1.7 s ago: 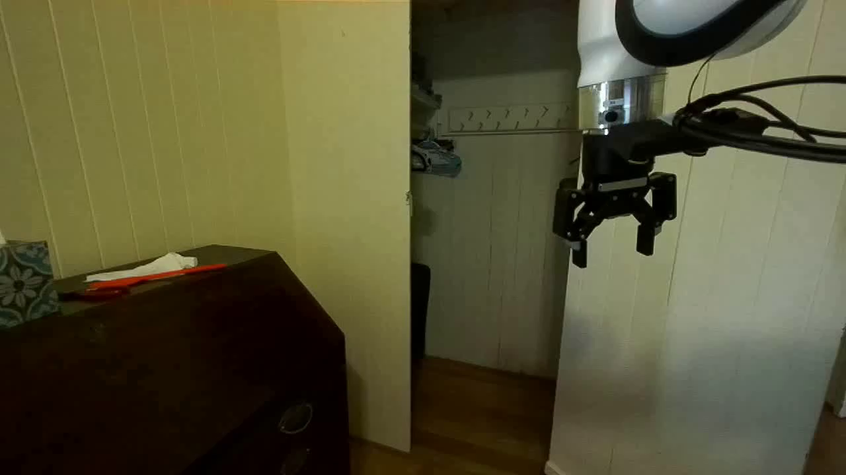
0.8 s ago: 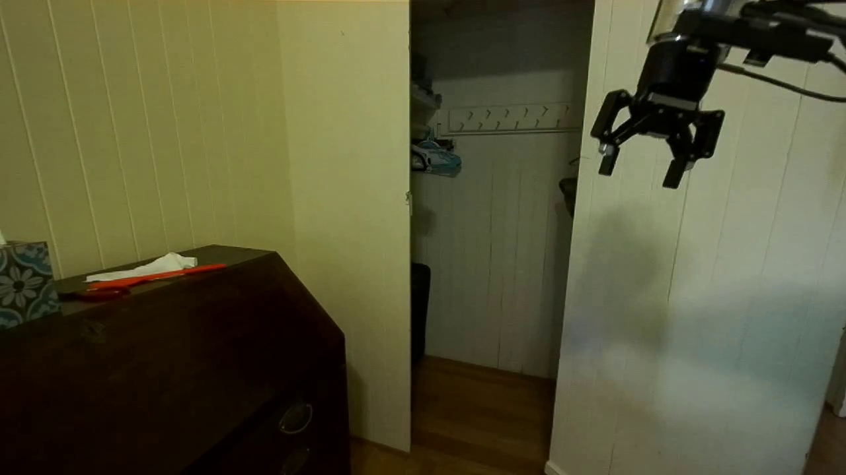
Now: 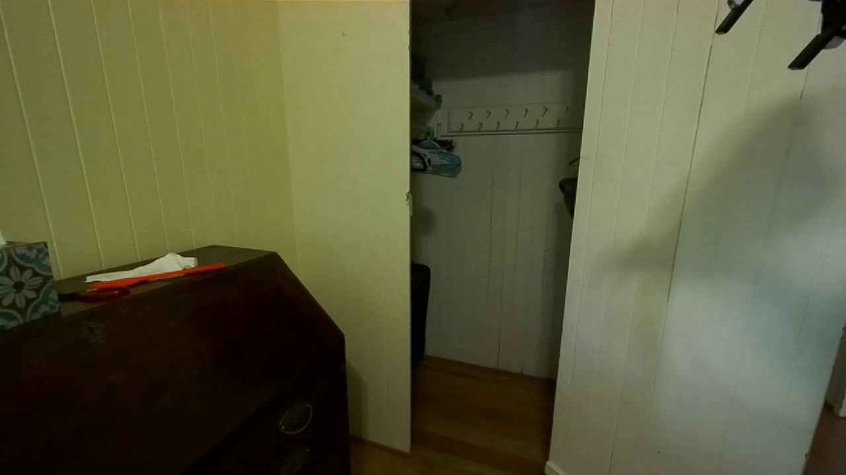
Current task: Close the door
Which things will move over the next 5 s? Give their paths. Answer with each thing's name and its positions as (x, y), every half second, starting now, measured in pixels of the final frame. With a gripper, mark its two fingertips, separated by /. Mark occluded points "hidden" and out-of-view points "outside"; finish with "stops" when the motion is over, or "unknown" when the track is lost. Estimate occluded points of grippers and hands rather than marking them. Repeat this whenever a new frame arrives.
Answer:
gripper: (792, 70)/(722, 38) (779, 68)/(713, 37) (823, 41)/(755, 7) outside outside outside outside outside outside outside outside

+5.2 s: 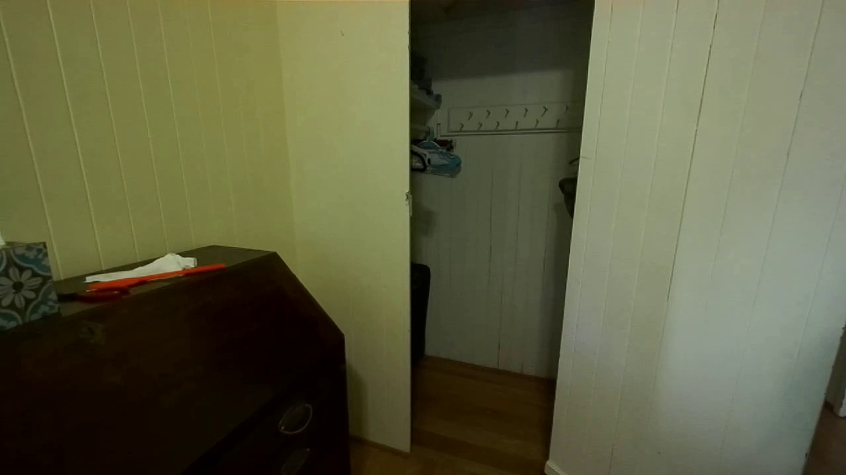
white panelled closet door: (711, 235) (711, 235) (711, 235) (711, 235) (708, 235) (703, 235) (688, 235) (653, 235) (619, 235) (587, 234) (555, 234)

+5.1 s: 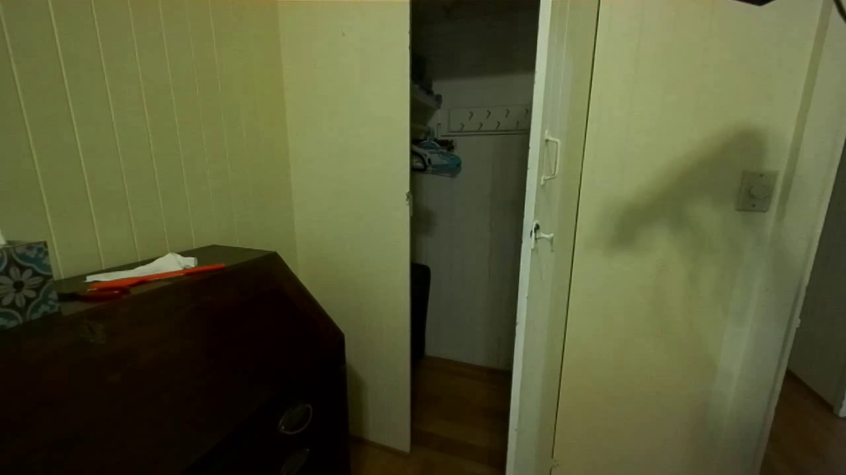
white panelled closet door: (551, 234) (543, 232) (541, 232) (547, 232) (553, 233) (544, 233) (536, 232) (532, 232) (526, 231) (515, 230) (505, 229)
gripper: outside (637, 5)/(637, 4) (632, 12)/(632, 11) (569, 32)/(569, 31) (576, 18)/(576, 17) (564, 10)/(564, 10) (564, 12)/(564, 12) (553, 19)/(553, 19) (521, 25)/(521, 25) (493, 35)/(493, 35) (464, 52)/(463, 52)

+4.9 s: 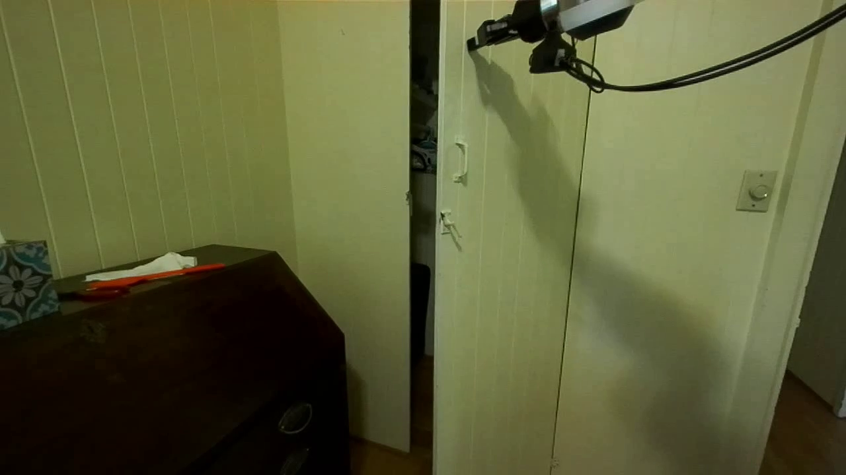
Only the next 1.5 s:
gripper: (470, 47)/(470, 47) (459, 78)/(459, 78) (510, 79)/(501, 78) (586, 92)/(577, 88)

